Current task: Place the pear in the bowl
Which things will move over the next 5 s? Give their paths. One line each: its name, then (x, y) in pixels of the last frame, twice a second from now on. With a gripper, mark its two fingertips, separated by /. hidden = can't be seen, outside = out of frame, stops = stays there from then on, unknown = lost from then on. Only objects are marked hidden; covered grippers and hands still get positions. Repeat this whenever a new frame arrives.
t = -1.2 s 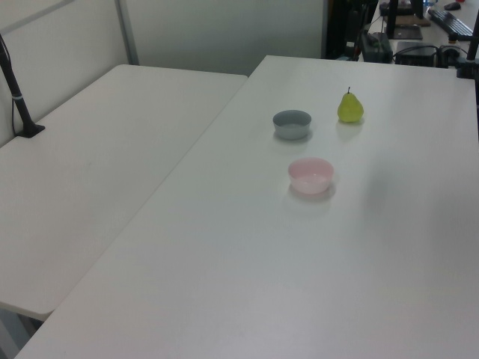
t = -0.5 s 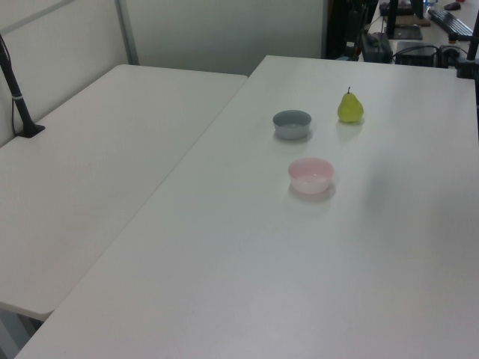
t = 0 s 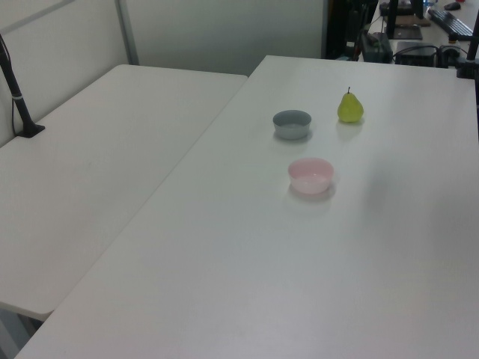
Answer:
green pear: (350, 109) (350, 109) (350, 109) (350, 109) (350, 109) (350, 109) (350, 109) (351, 106) (352, 92) (348, 77) (332, 98)
gripper: (355, 45)/(349, 57) (360, 37)/(363, 50) (368, 39)/(368, 54) (360, 71)/(359, 86) (354, 89)/(352, 104) (351, 98)/(349, 114) (348, 104)/(346, 115) (348, 105)/(345, 115) (355, 84)/(353, 94) (345, 71)/(344, 81) (330, 92)/(325, 102)

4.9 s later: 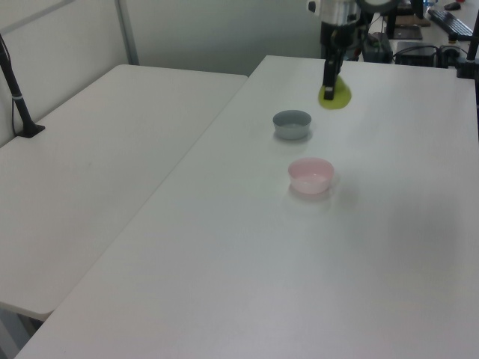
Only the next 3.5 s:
green pear: (335, 93) (311, 143) (307, 164) (308, 170) stops
gripper: (333, 89)/(329, 99) (310, 137)/(304, 148) (304, 159)/(299, 172) (305, 162)/(300, 175) (307, 154)/(299, 172) (320, 113)/(310, 131) (348, 67)/(335, 84) (361, 47)/(353, 58)

